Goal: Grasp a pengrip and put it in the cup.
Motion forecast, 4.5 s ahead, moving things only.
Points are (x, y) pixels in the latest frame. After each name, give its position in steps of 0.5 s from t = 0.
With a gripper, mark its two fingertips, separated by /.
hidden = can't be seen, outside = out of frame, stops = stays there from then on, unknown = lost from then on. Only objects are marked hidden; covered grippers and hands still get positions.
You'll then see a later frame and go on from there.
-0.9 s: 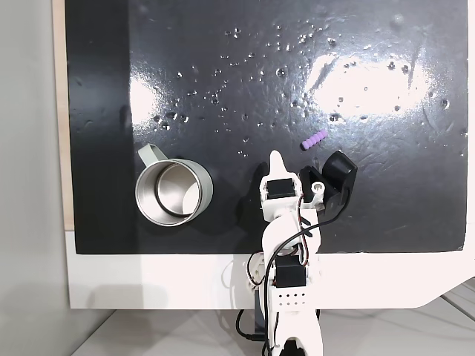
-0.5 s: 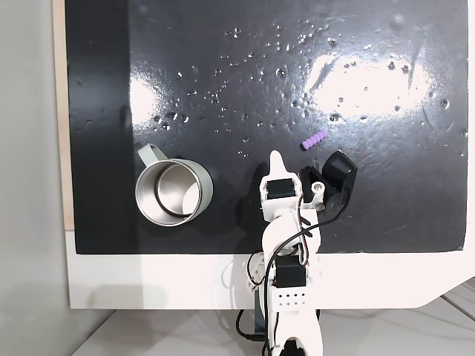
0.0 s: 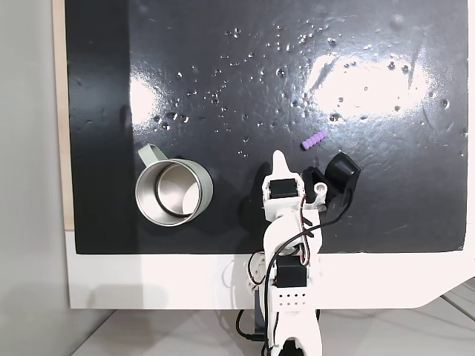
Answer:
gripper: (286, 153)/(286, 153) (293, 159)/(293, 159) (320, 143)/(316, 131) (326, 146)/(320, 128) (318, 156)/(318, 155) (300, 147)/(300, 146) (224, 156)/(223, 156) (179, 167)/(179, 166) (167, 187)/(166, 187) (166, 191)/(144, 179)

